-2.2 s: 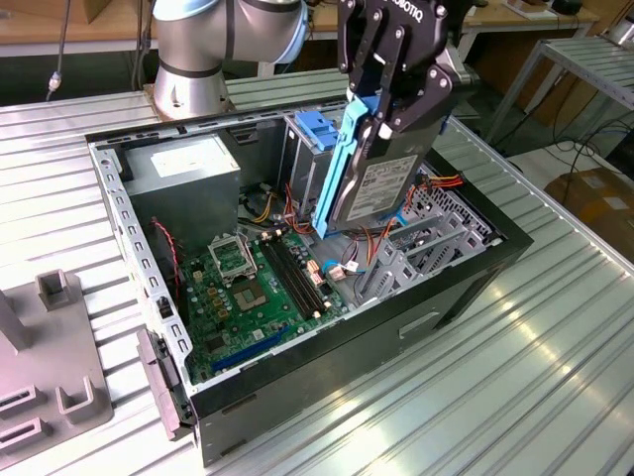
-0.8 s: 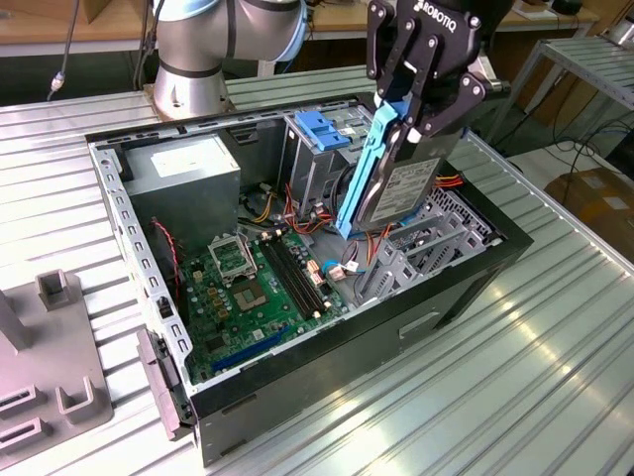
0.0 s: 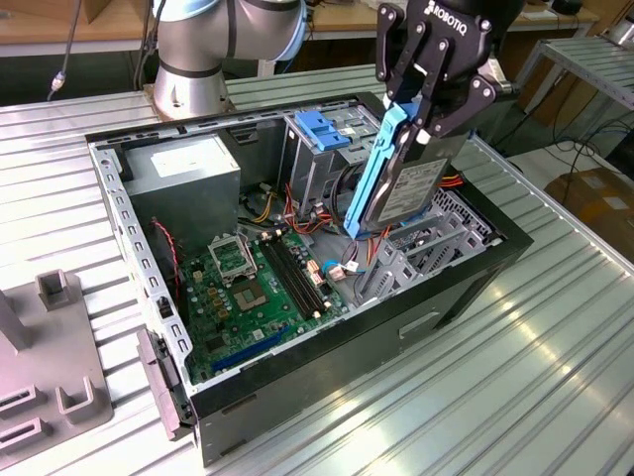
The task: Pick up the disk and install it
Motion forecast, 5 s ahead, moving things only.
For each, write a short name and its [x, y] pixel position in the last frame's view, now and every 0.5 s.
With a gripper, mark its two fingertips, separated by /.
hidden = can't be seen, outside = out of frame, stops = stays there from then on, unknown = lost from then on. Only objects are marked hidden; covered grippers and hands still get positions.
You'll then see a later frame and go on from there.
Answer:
hard disk in blue caddy: [413, 170] [422, 169] [431, 169] [433, 169] [435, 169] [437, 170] [446, 173] [456, 177] [458, 179] stops
gripper: [394, 138]/[412, 156] [403, 137]/[421, 156] [411, 137]/[429, 155] [418, 138]/[436, 156] [418, 138]/[436, 156] [418, 138]/[436, 156] [419, 138]/[437, 156] [442, 146]/[460, 164] stops

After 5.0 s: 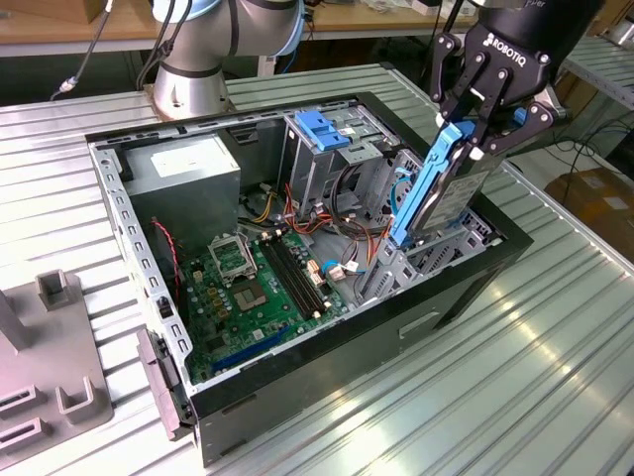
hard disk in blue caddy: [458, 182] [457, 184] [456, 186] [455, 188] [454, 190] [453, 193] [453, 194] [452, 195] [451, 196] [449, 199] [448, 202]
gripper: [443, 151]/[461, 169] [444, 152]/[462, 170] [443, 155]/[461, 172] [442, 157]/[459, 175] [441, 159]/[458, 177] [440, 162]/[457, 179] [440, 163]/[457, 180] [439, 163]/[456, 181] [439, 165]/[456, 182] [438, 166]/[455, 184] [436, 170]/[453, 187]

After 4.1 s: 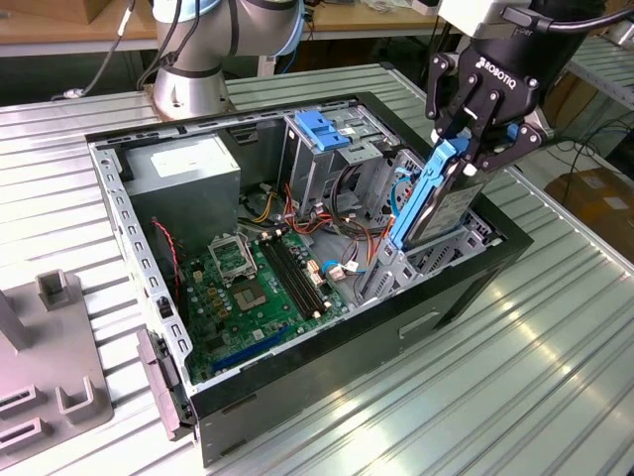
hard disk in blue caddy: [451, 196] [449, 199] [448, 202] [446, 205] [445, 208] [443, 211] [441, 214] [439, 217] [437, 220] [435, 222] [434, 224]
gripper: [438, 165]/[456, 182] [437, 167]/[454, 184] [436, 170]/[453, 188] [434, 174]/[451, 191] [433, 178]/[449, 195] [431, 181]/[447, 199] [430, 185]/[446, 202] [429, 187]/[444, 205] [427, 191]/[443, 208] [426, 195]/[441, 212] [424, 198]/[440, 215]

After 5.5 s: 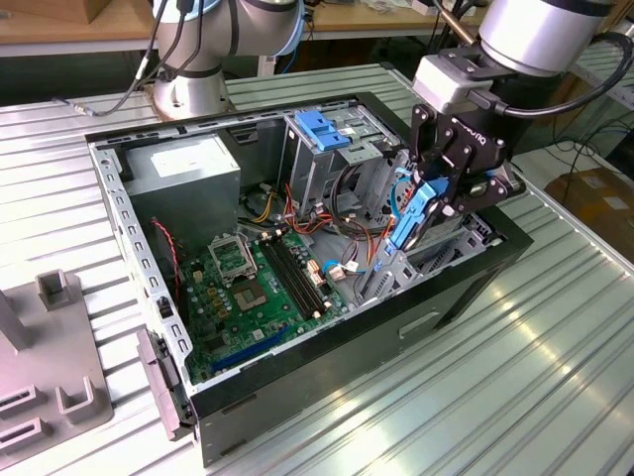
hard disk in blue caddy: [432, 226] [430, 228] [422, 239] [409, 255] stops
gripper: [423, 202]/[438, 219] [421, 205]/[436, 222] [421, 205]/[436, 223] [418, 201]/[440, 226] [418, 202]/[440, 226] [423, 208]/[434, 221] [426, 212]/[430, 217] stops

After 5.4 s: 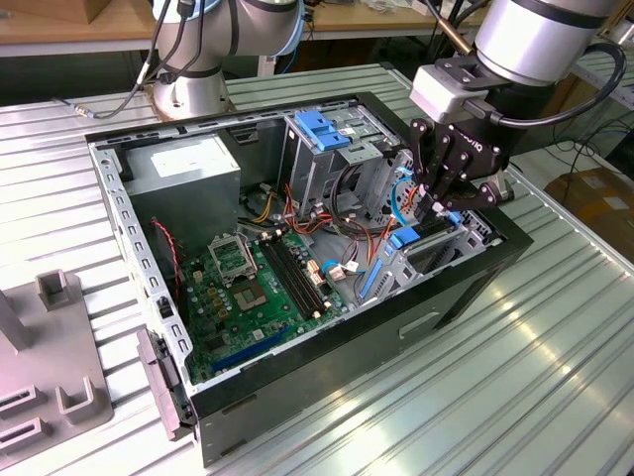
gripper: [428, 215]/[428, 215] [428, 215]/[428, 215] [434, 213]/[434, 213] [443, 209]/[443, 209] [443, 209]/[443, 210] [449, 207]/[449, 207] [454, 205]/[455, 205] [457, 202]/[458, 202] stops

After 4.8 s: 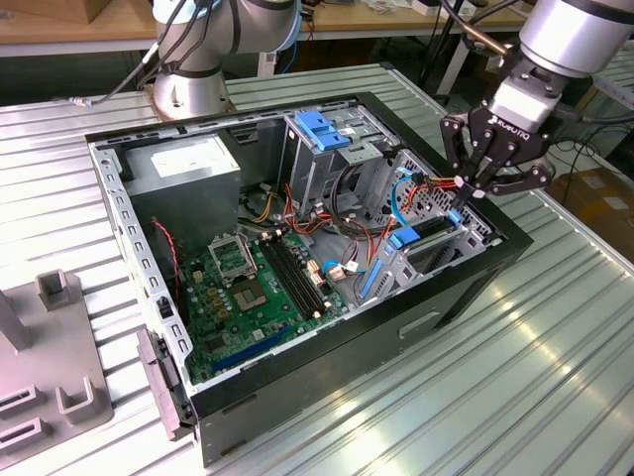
gripper: [461, 201]/[462, 201] [464, 199]/[465, 200] [468, 197]/[469, 198] [467, 194]/[477, 198] [465, 192]/[481, 199] [462, 191]/[484, 200] [462, 191]/[484, 199] stops

